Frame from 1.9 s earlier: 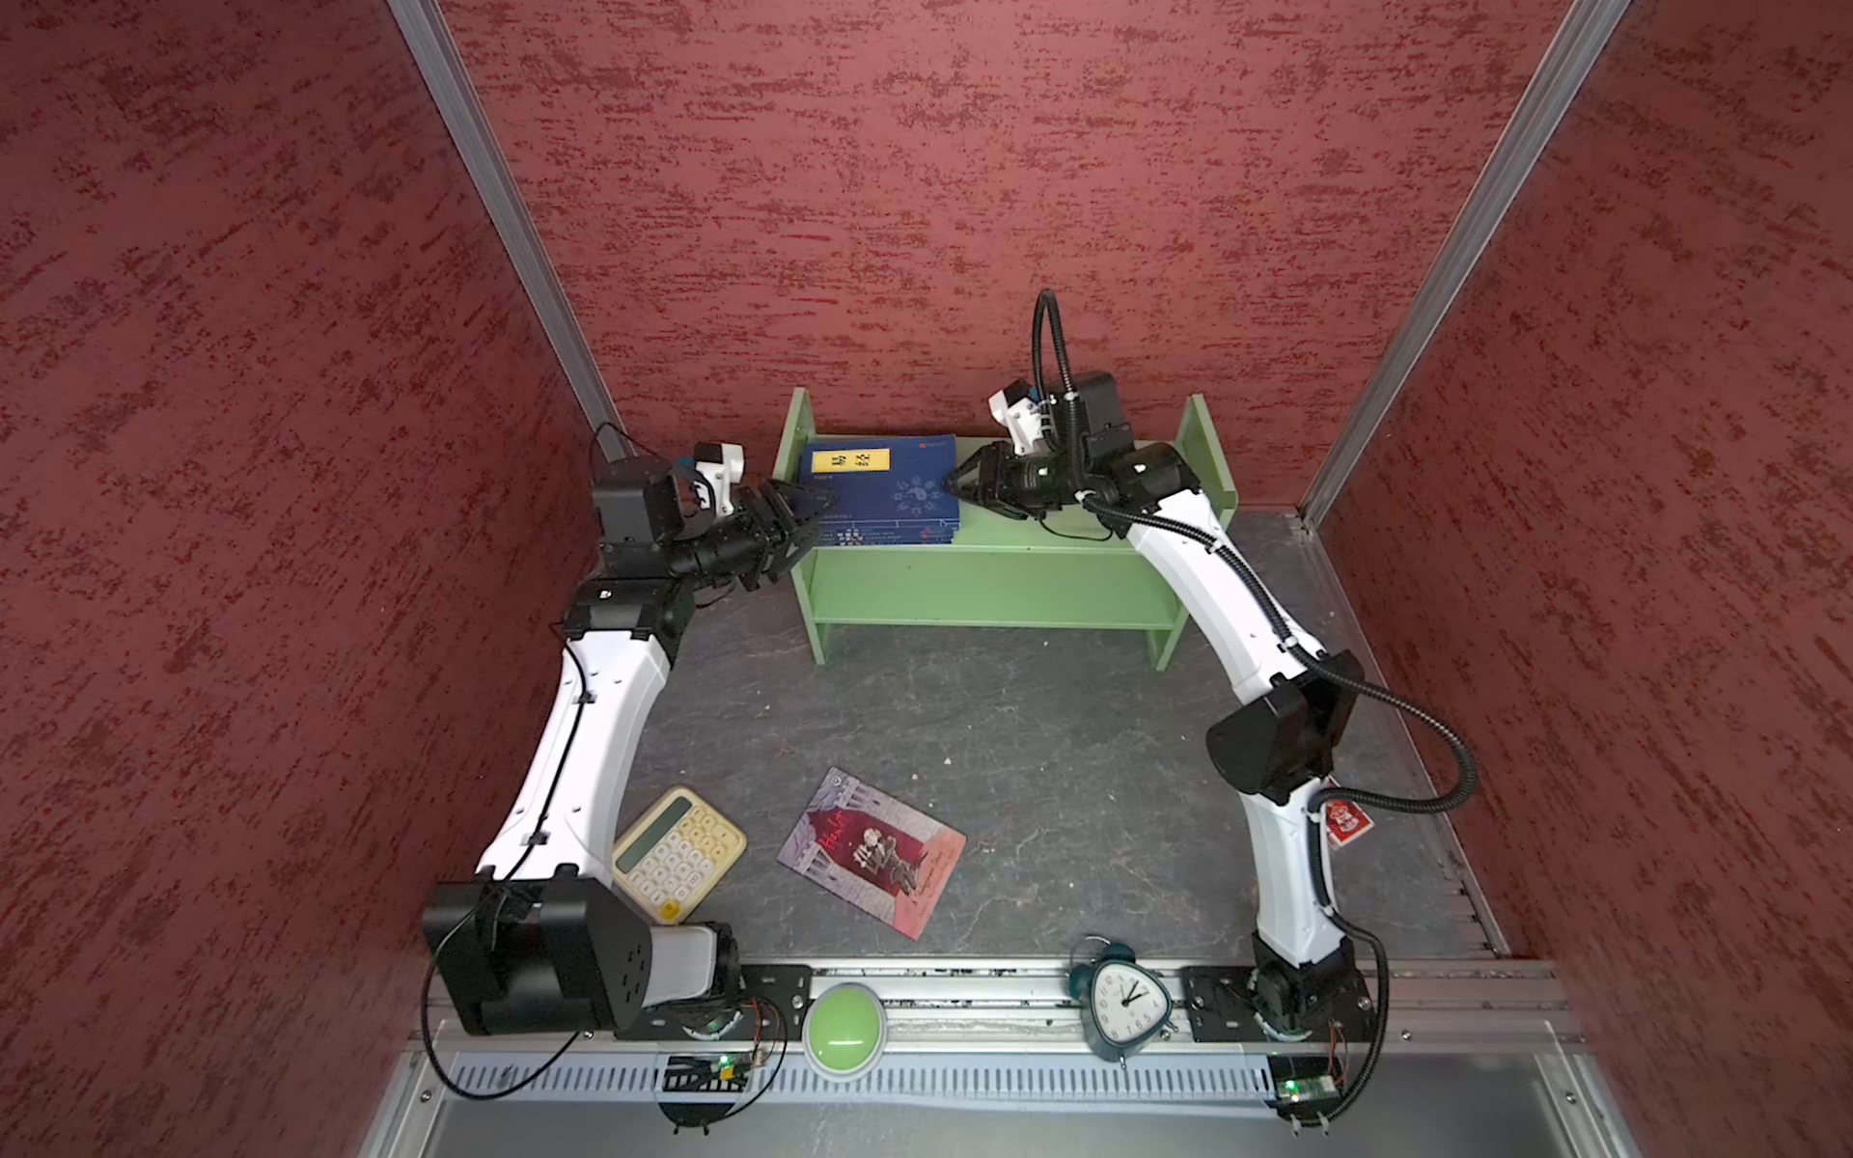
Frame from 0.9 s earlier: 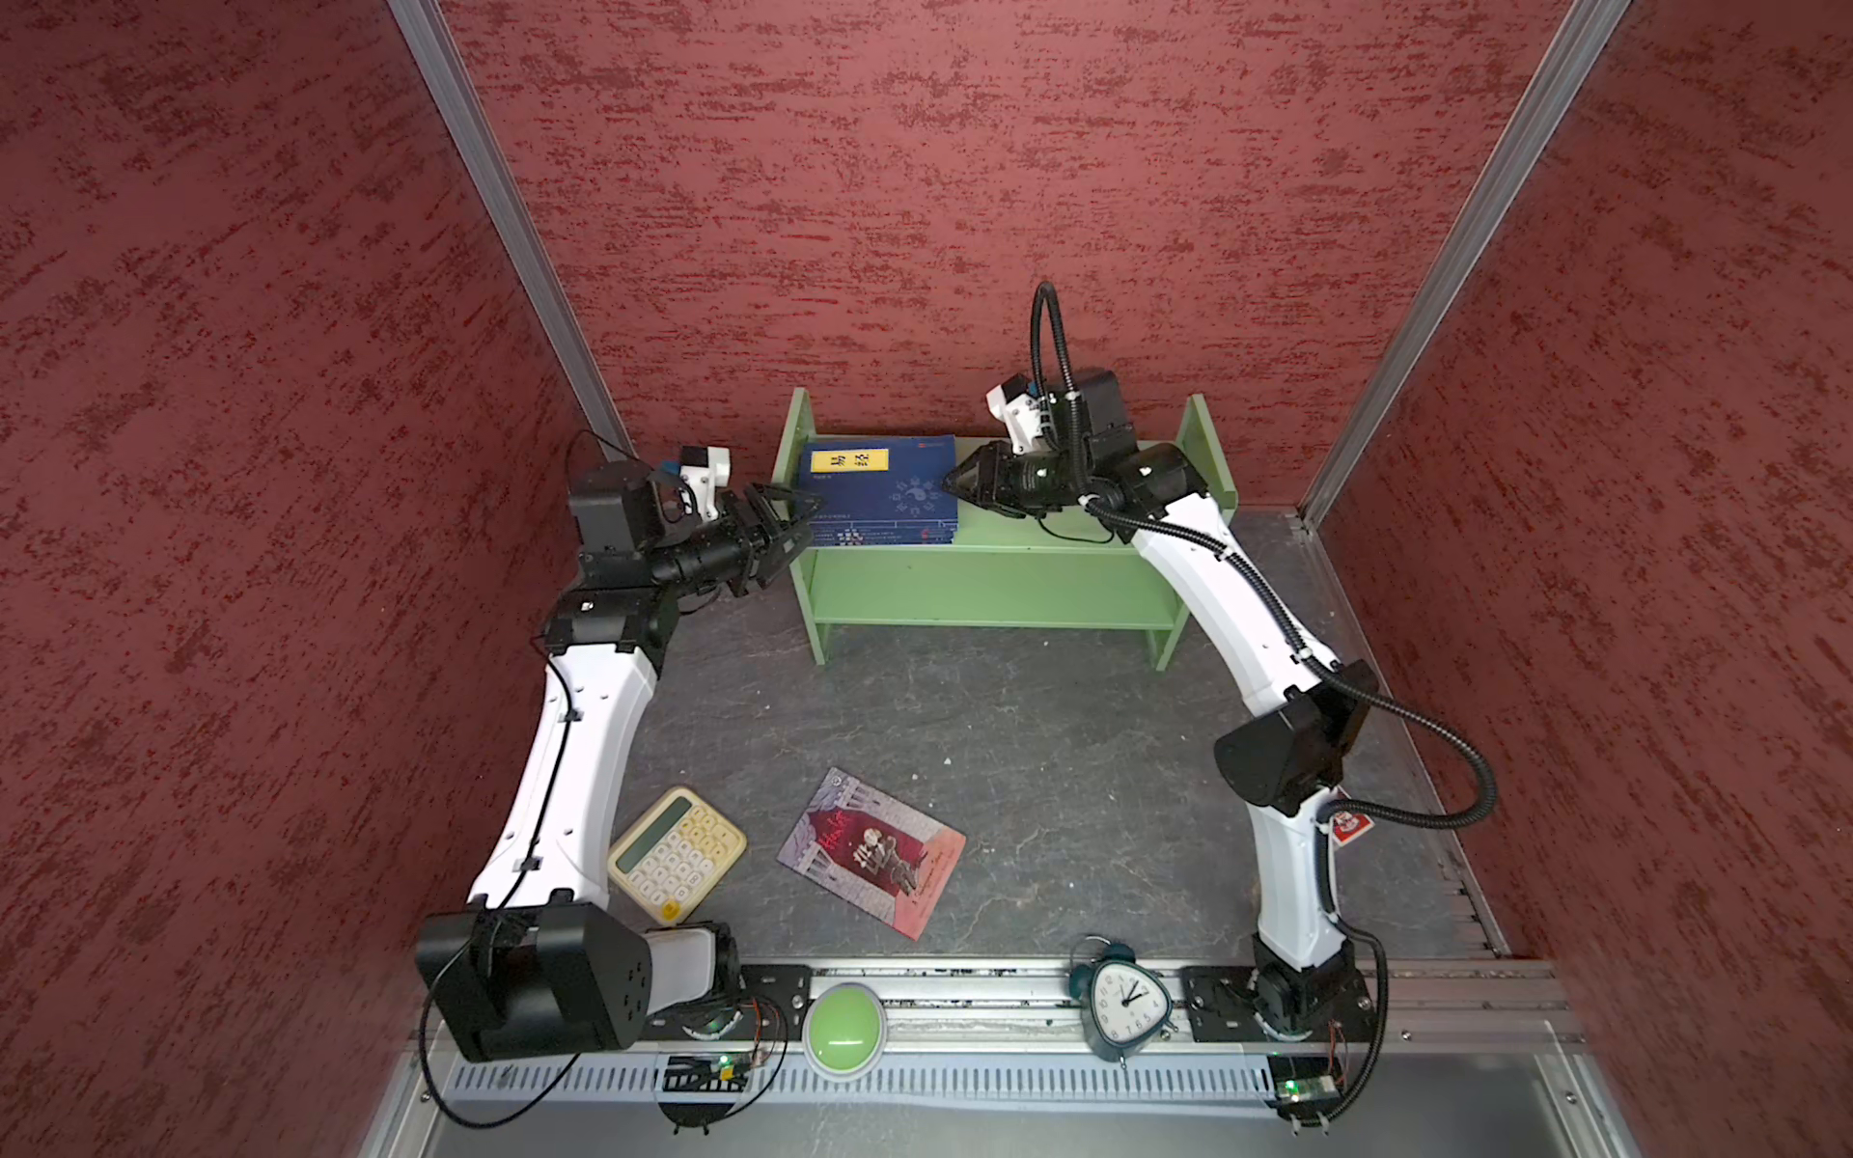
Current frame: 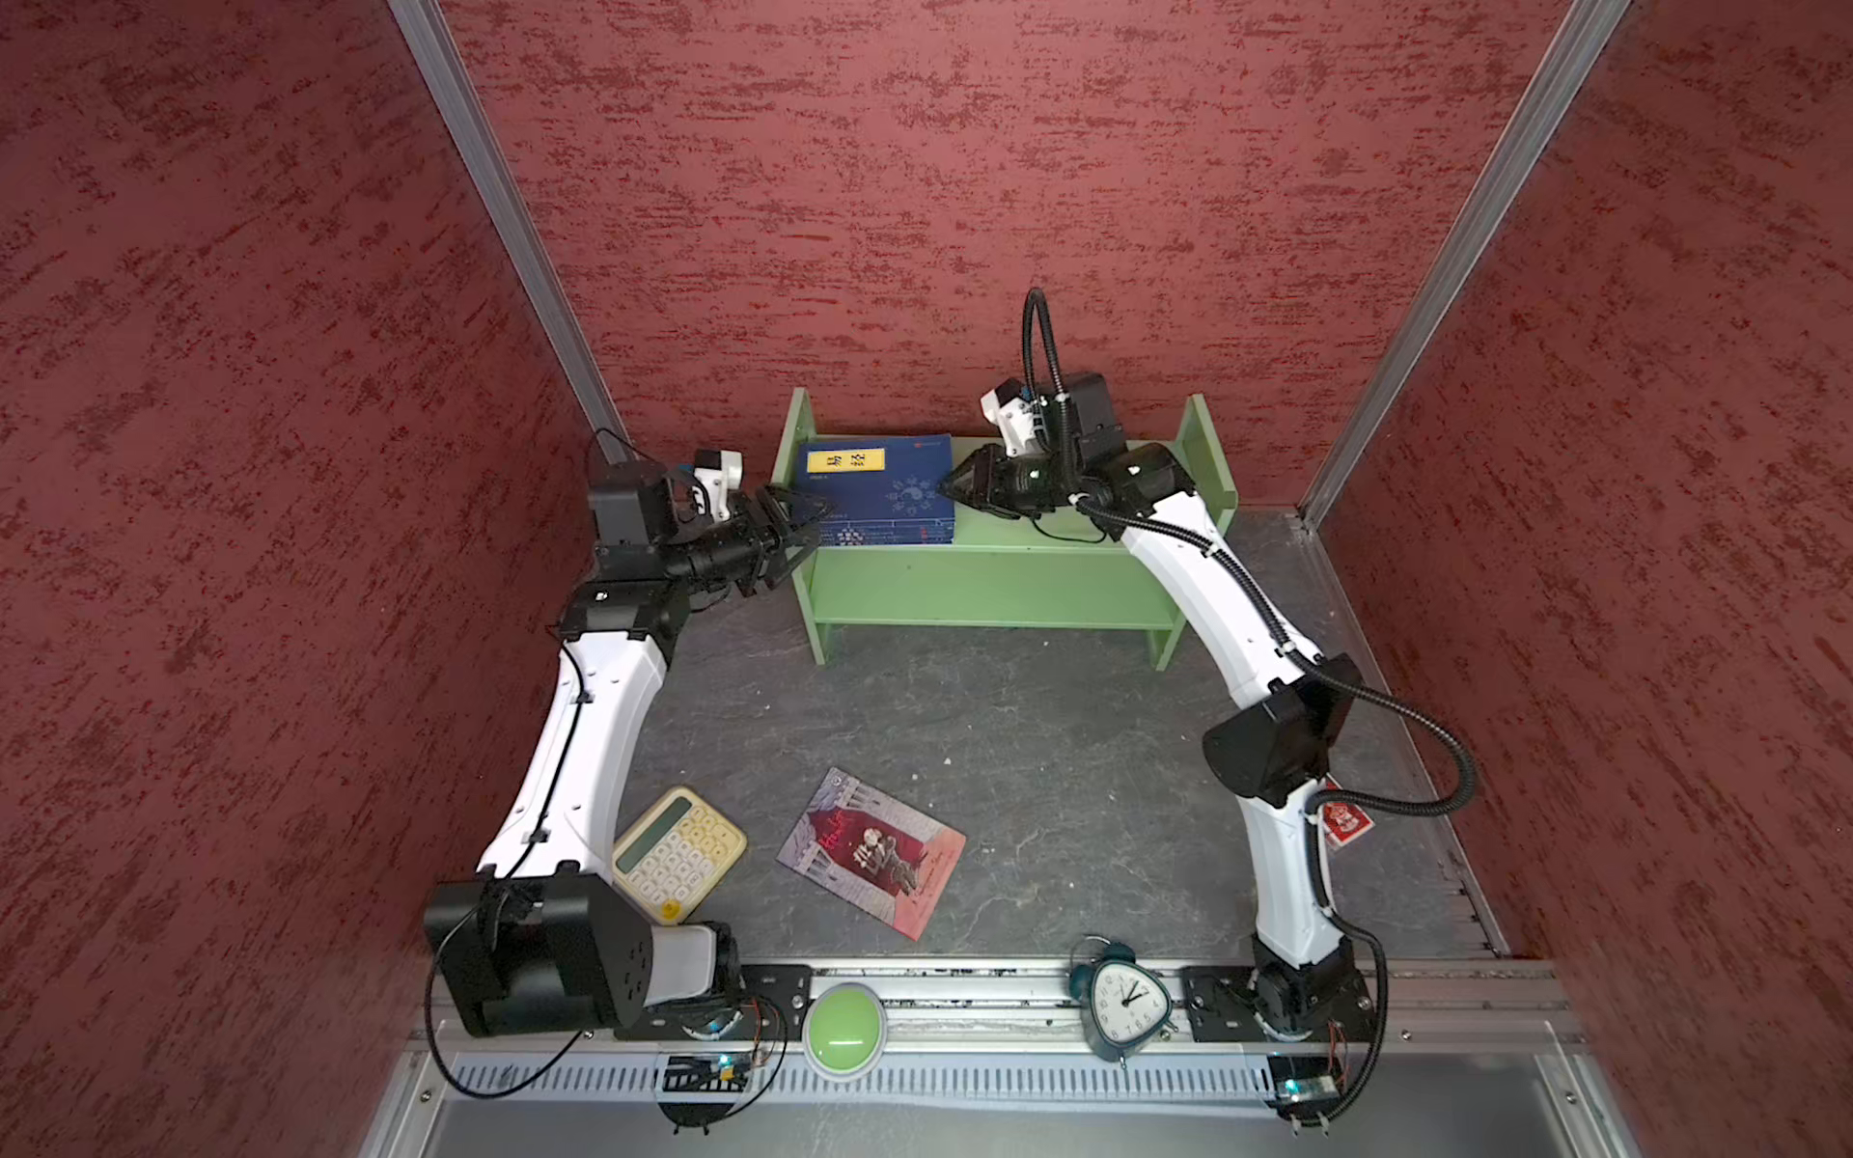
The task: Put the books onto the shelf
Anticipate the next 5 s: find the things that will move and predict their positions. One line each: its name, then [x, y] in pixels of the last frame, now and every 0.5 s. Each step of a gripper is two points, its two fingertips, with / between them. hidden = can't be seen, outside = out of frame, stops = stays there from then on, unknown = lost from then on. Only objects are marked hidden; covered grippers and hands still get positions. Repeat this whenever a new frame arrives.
red and pink illustrated book: [871, 851] [871, 851] [871, 851] [871, 851] [871, 851] [872, 851] [889, 848] [912, 831] [924, 828] stops
robot's left gripper: [819, 535]/[832, 504] [816, 617]/[841, 574] [818, 836]/[867, 776] [792, 881]/[855, 827] [799, 881]/[867, 837] [802, 884]/[870, 844] [819, 865]/[884, 823] [845, 819]/[904, 782] [863, 837]/[918, 797] [868, 835]/[923, 797] [882, 830]/[933, 790]
robot's right gripper: [941, 486]/[955, 490] [1001, 462]/[1032, 467] [1008, 735]/[1037, 732] [954, 786]/[986, 783] [927, 780]/[959, 778] [924, 785]/[955, 784] [925, 787]/[956, 787] [941, 778]/[973, 782] [942, 799]/[974, 804] stops

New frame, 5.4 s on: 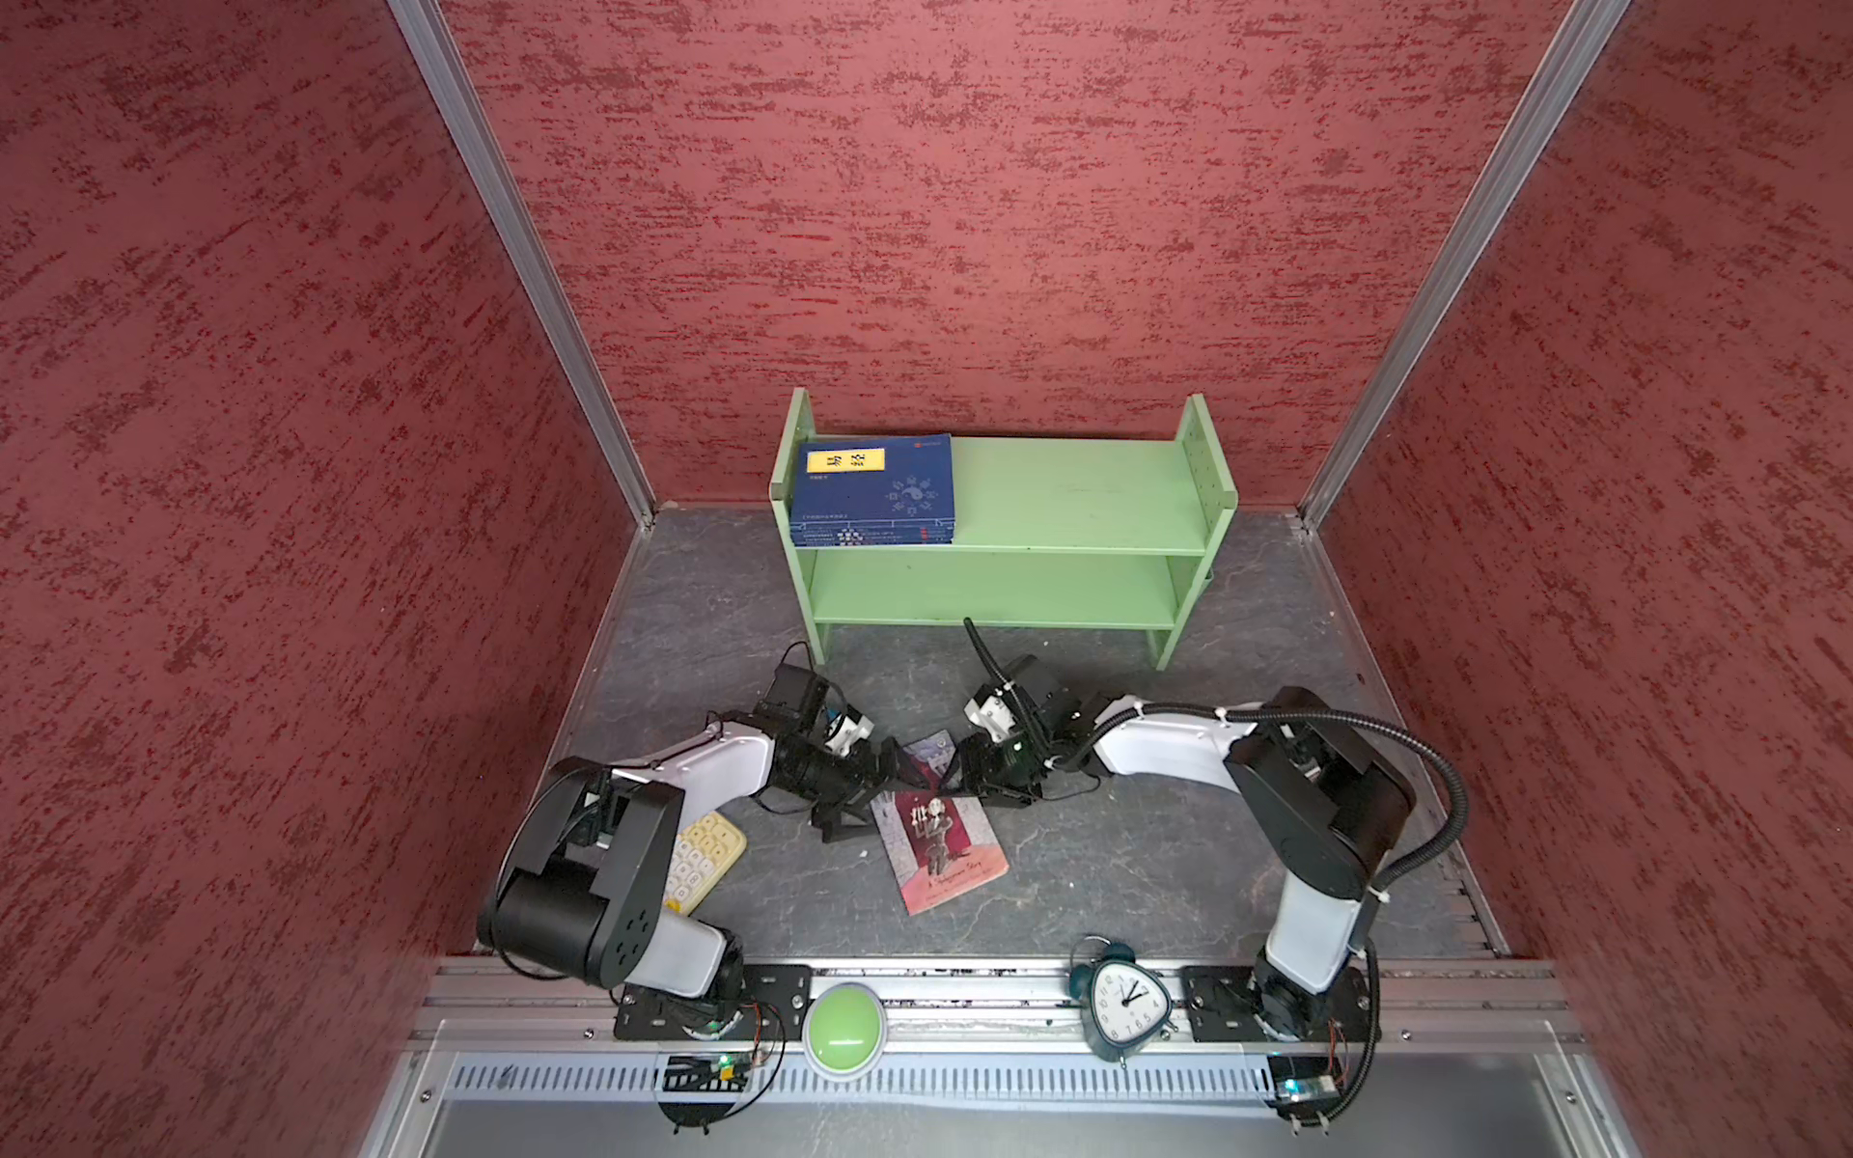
red and pink illustrated book: [935, 822] [926, 812] [918, 802] [924, 769] [929, 720] [918, 672] [906, 644] [902, 644] [897, 647] [895, 642] [900, 631]
robot's left gripper: [882, 826]/[929, 788] [884, 805]/[920, 778] [881, 788]/[883, 786] [888, 754]/[890, 752] [896, 700]/[898, 698] [879, 650]/[880, 647] [870, 634]/[872, 632] [867, 636]/[868, 634] [862, 643]/[863, 640] [852, 660]/[857, 650] [851, 663]/[860, 645]
robot's right gripper: [938, 797]/[969, 805] [931, 794]/[960, 802] [934, 787]/[964, 796] [966, 761]/[999, 777] [990, 736]/[1014, 760] [972, 710]/[986, 739] [948, 701]/[959, 731] [934, 687]/[938, 709] [935, 686]/[936, 692] [933, 685]/[934, 687] [941, 660]/[942, 663]

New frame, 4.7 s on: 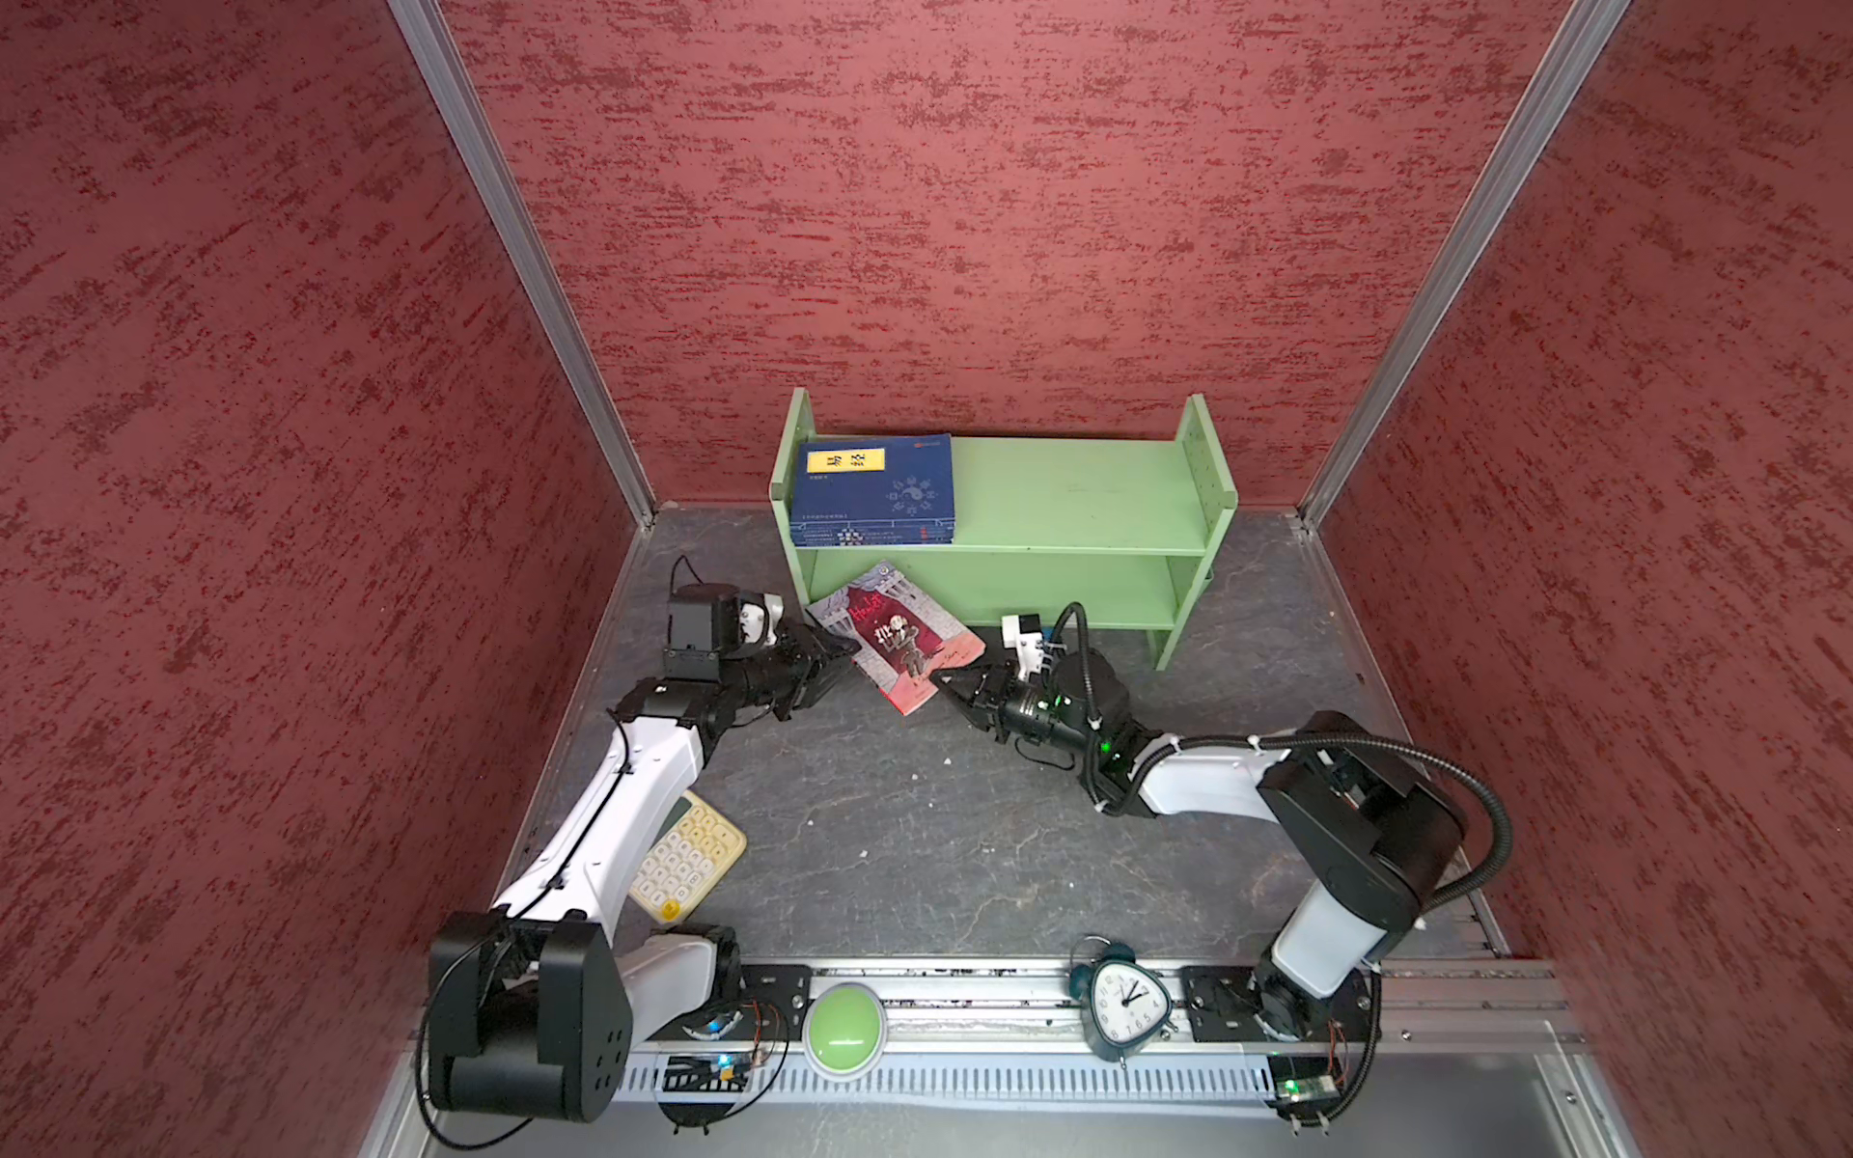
red and pink illustrated book: [895, 637] [900, 624] [902, 613] [904, 611] [907, 610] [910, 607] stops
robot's left gripper: [851, 663]/[859, 646] [849, 663]/[858, 644] [847, 665]/[857, 644] [869, 668]/[881, 650] [888, 657]/[901, 643] [905, 651]/[917, 639] stops
robot's right gripper: [933, 674]/[934, 676] [945, 655]/[945, 657] [943, 624]/[944, 628] [945, 621]/[947, 629] [948, 618]/[951, 628] [951, 616]/[955, 631] [963, 621]/[968, 638] [960, 628]/[965, 643] [960, 629]/[968, 644] [952, 646]/[961, 661] [948, 648]/[956, 662]

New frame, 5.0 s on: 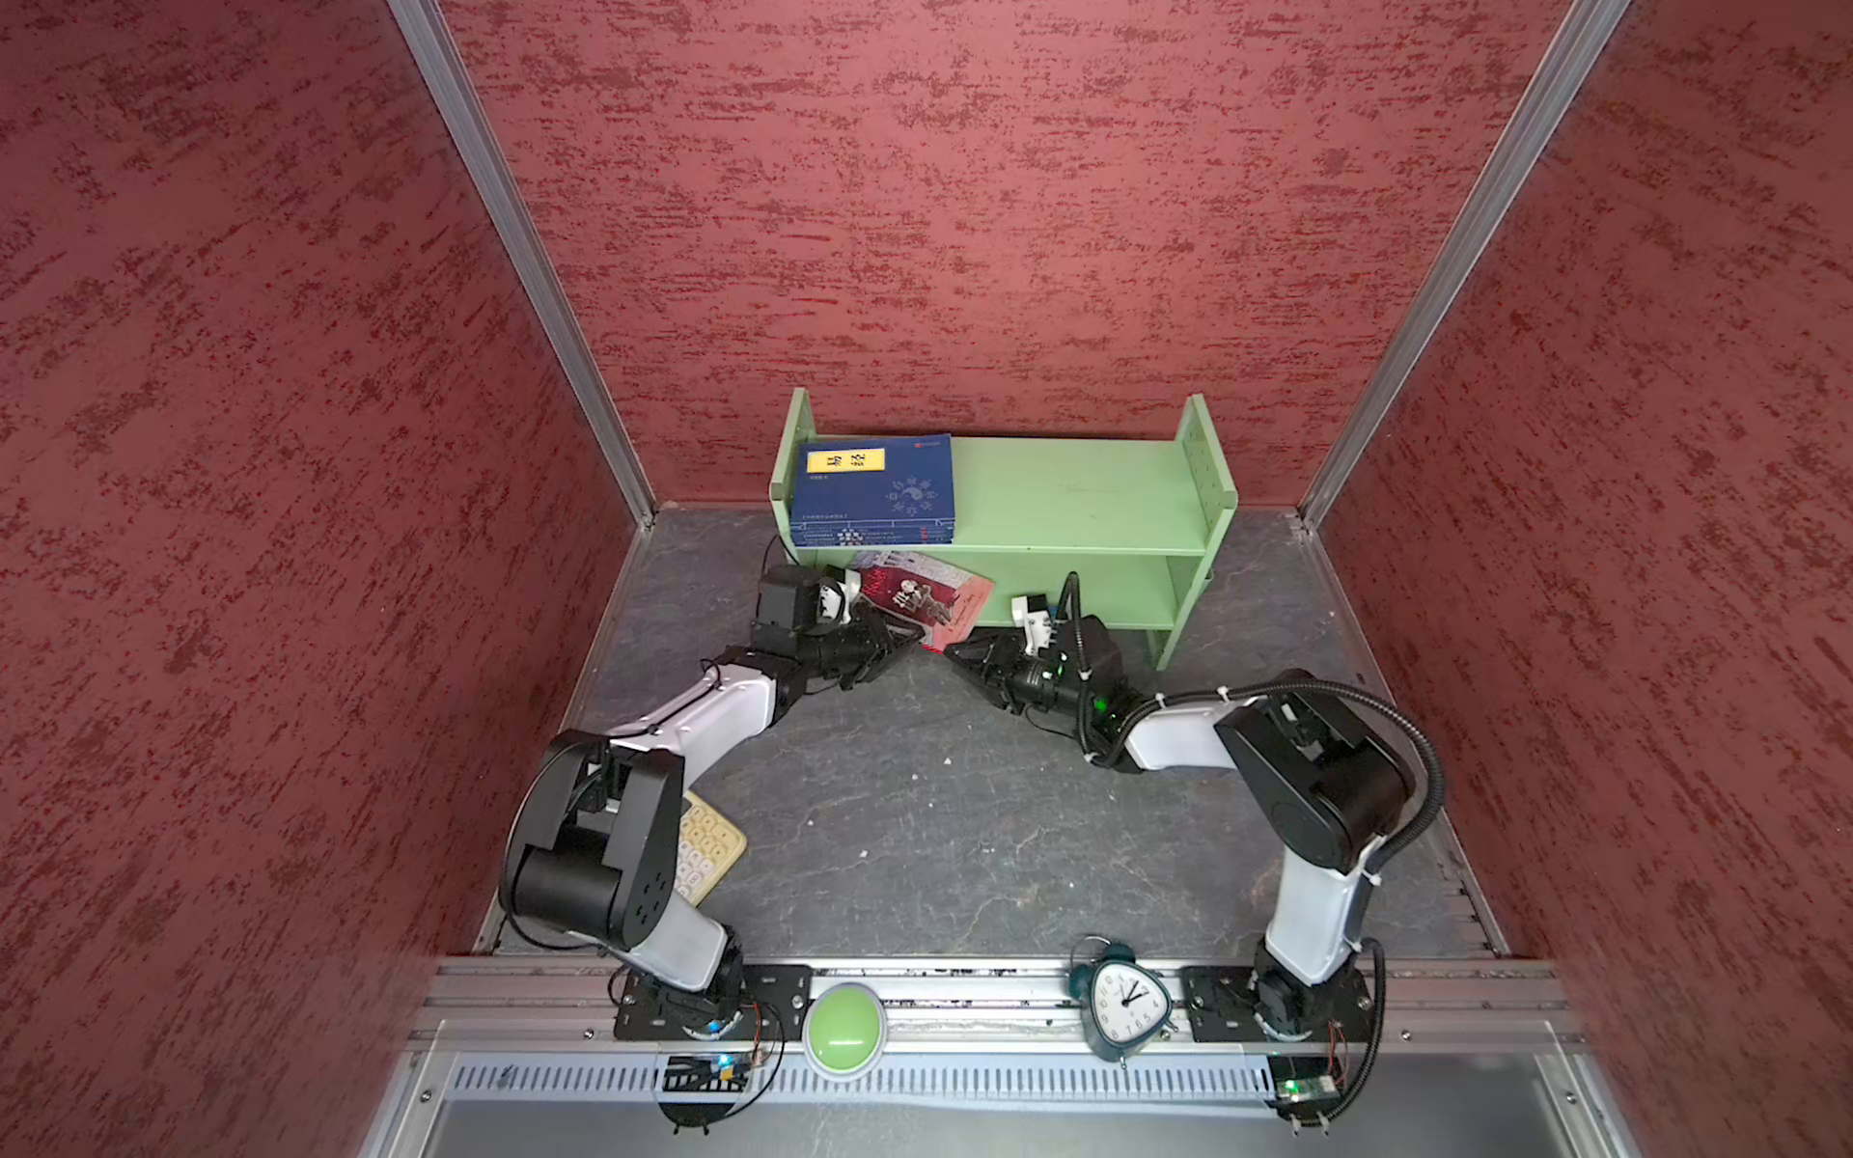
robot's left gripper: [913, 645]/[924, 632] [914, 644]/[925, 630] [893, 648]/[909, 627] [889, 654]/[906, 631] [899, 682]/[918, 657] [880, 704]/[900, 677] [821, 721]/[841, 686] [771, 679]/[778, 639] [760, 668]/[760, 627] stops
robot's right gripper: [948, 648]/[955, 662] [944, 640]/[946, 645] [952, 643]/[954, 645] [957, 650]/[958, 652] [961, 648]/[964, 655] [976, 638]/[985, 655] [1004, 655]/[1012, 675] [941, 695]/[951, 715] [926, 659]/[933, 678] stops

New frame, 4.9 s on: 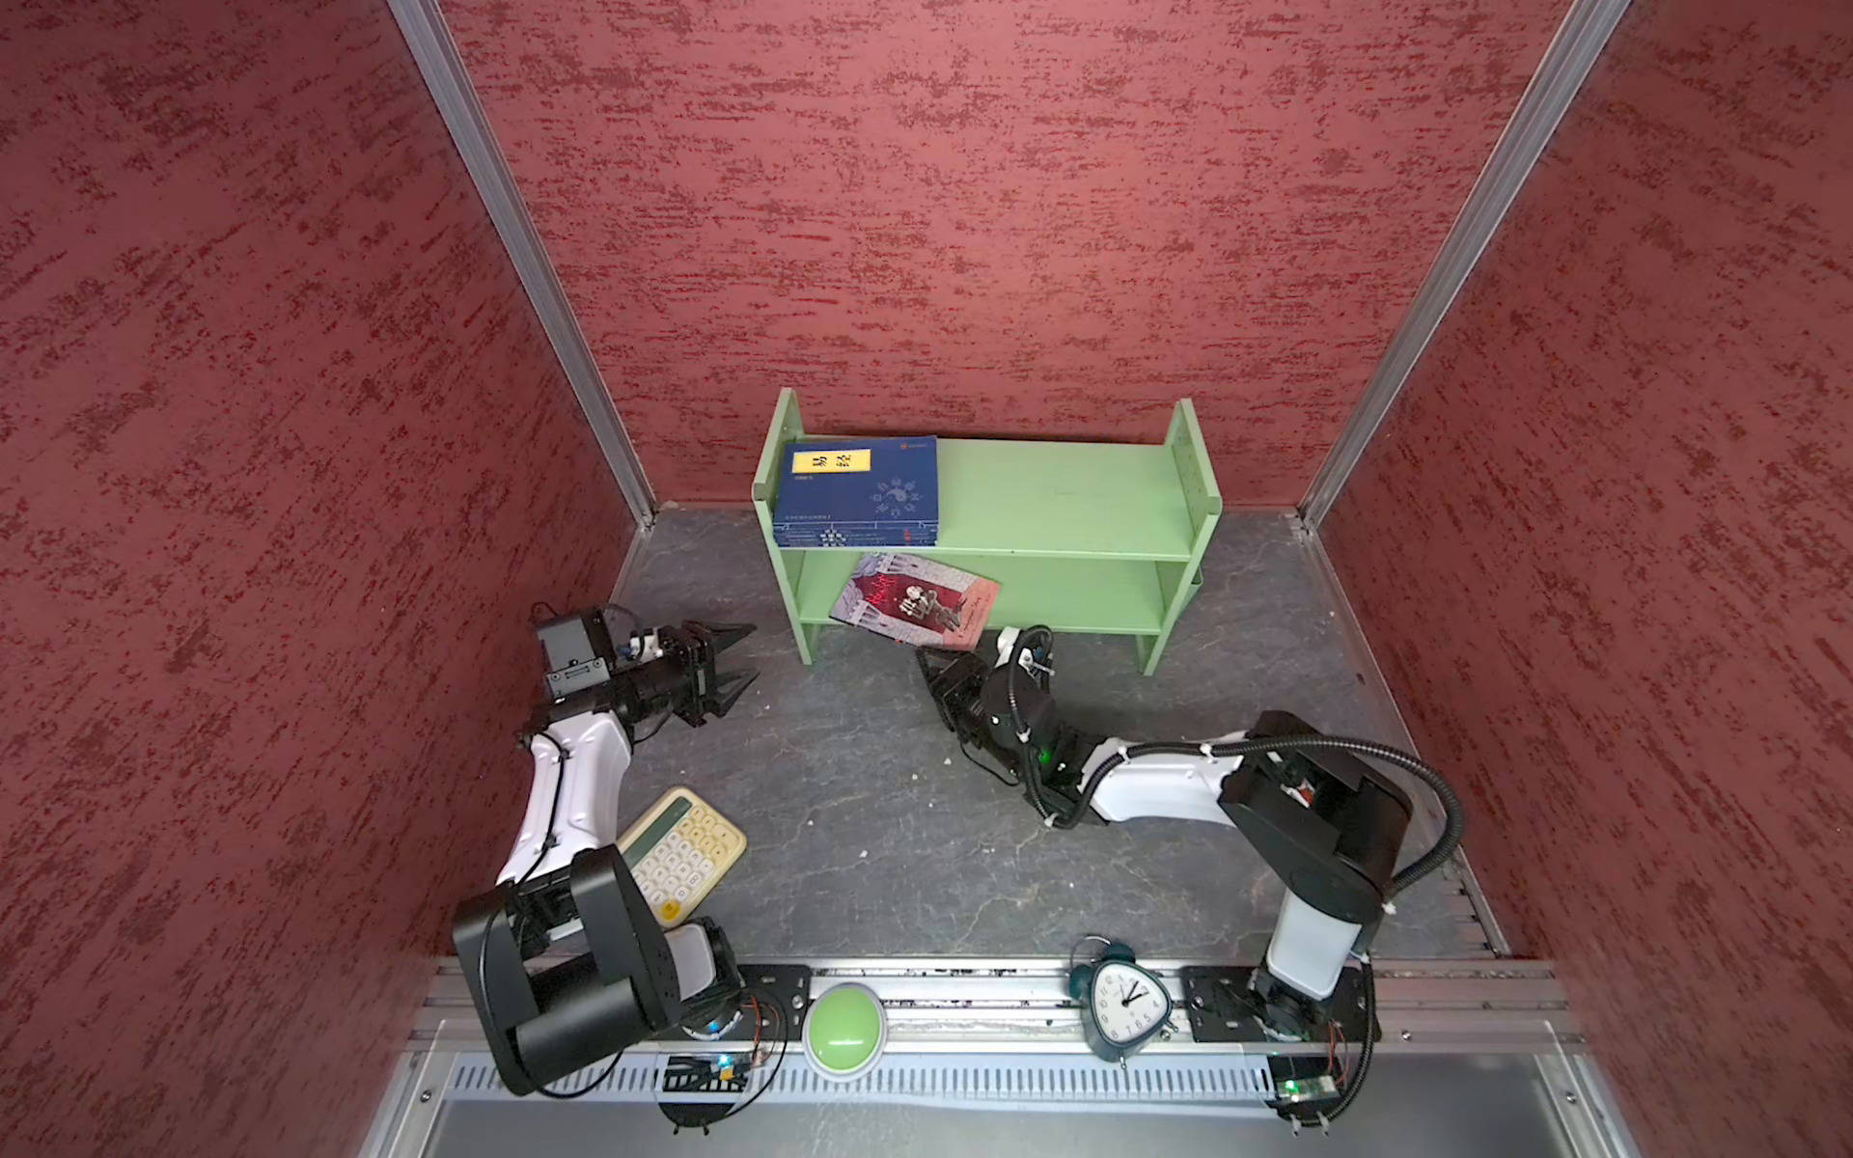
red and pink illustrated book: [915, 602] [915, 601] [915, 598] [914, 596] [907, 592] [888, 587] stops
robot's right gripper: [923, 650]/[931, 669] [926, 646]/[932, 662] [937, 639]/[941, 650] [945, 639]/[947, 647] [939, 631]/[940, 633] [922, 629]/[922, 631] [918, 626]/[918, 628] [914, 625]/[914, 627] [911, 622]/[911, 624] [908, 614]/[910, 627] [909, 603]/[919, 649]

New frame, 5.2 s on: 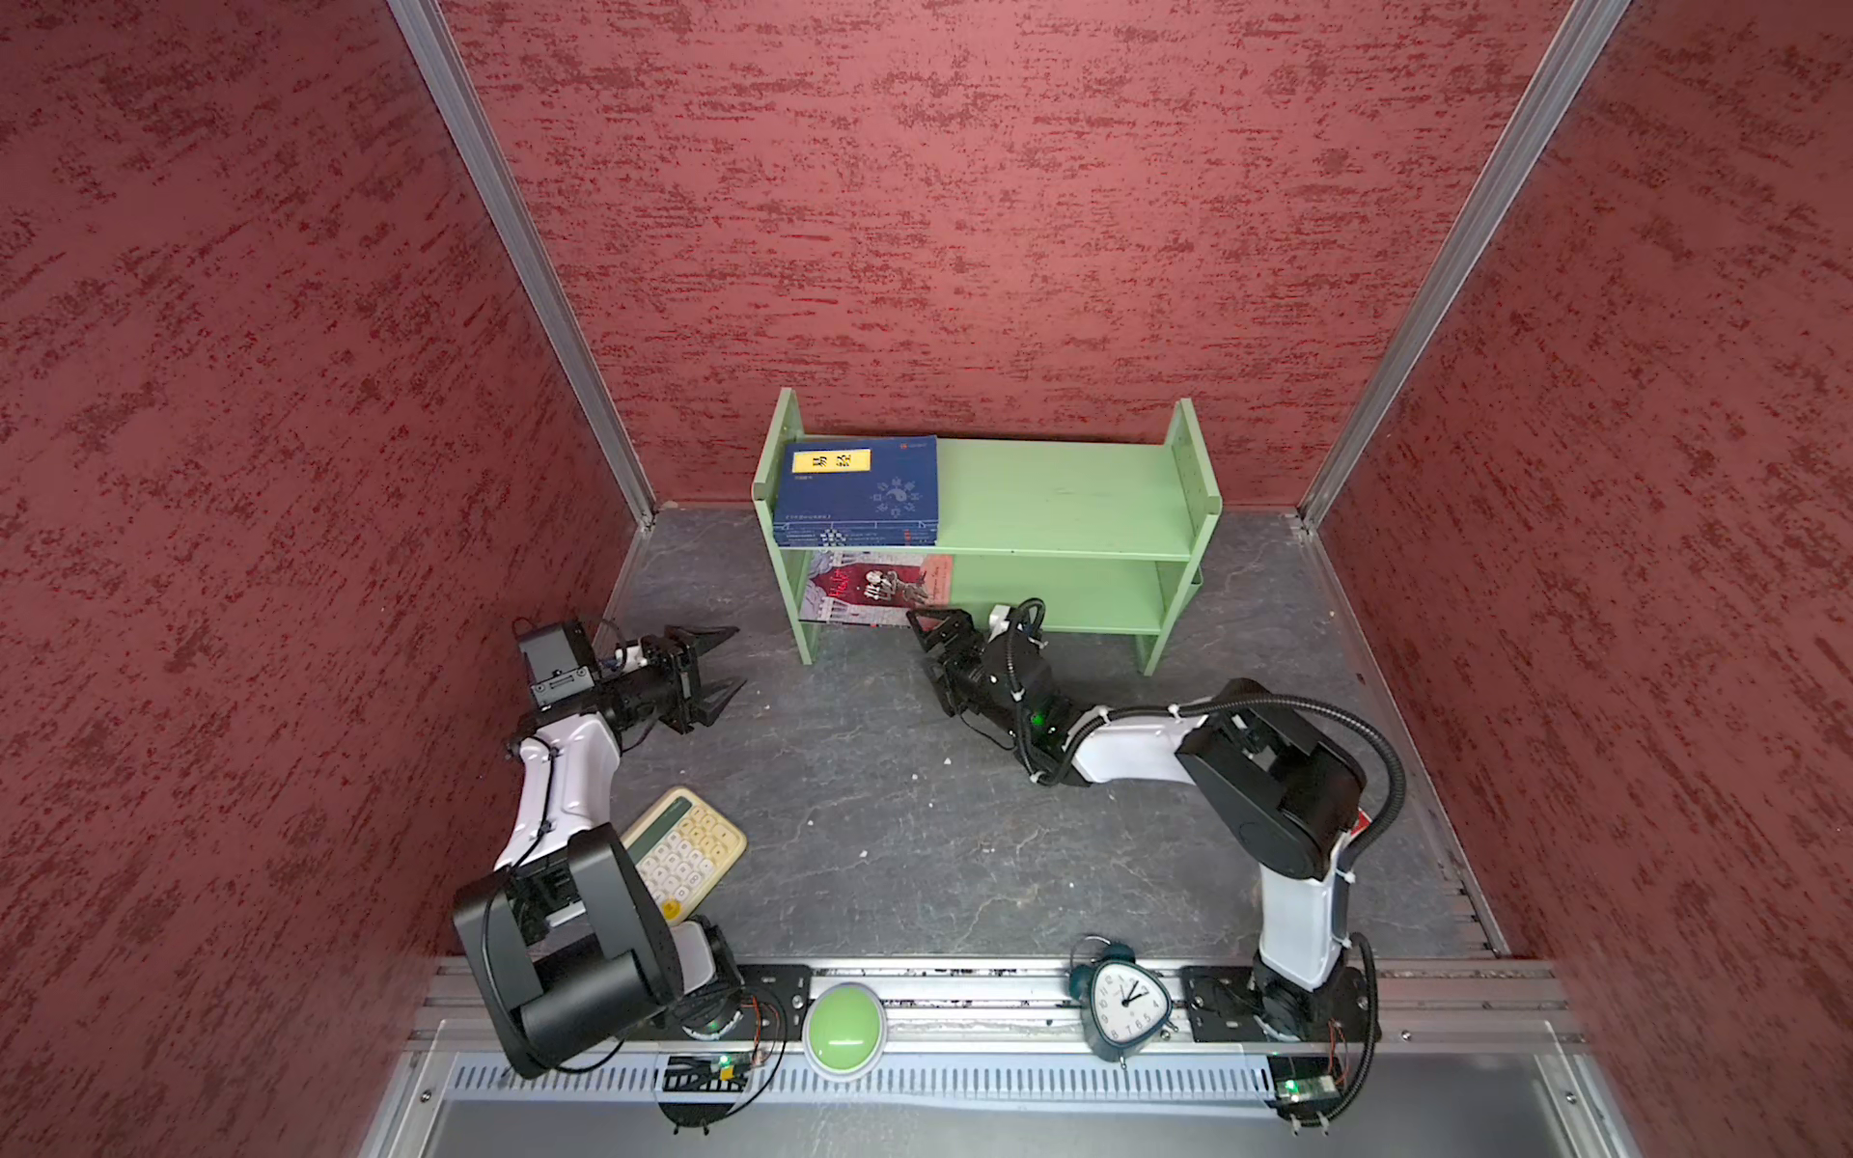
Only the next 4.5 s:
robot's left gripper: [743, 677]/[737, 630] [747, 684]/[747, 621] [746, 669]/[770, 625] [776, 685]/[812, 661] [789, 687]/[827, 672] [774, 682]/[814, 662] [775, 679]/[812, 657] [774, 666]/[813, 642] [772, 661]/[810, 636] [768, 654]/[806, 628]
robot's right gripper: [911, 614]/[925, 661] [923, 636]/[958, 669] [946, 696]/[968, 693] [932, 685]/[940, 684] [939, 664]/[943, 664] [932, 640]/[934, 640] [934, 629]/[938, 629] [936, 627]/[941, 627] [936, 624]/[942, 624] [951, 627]/[958, 628]

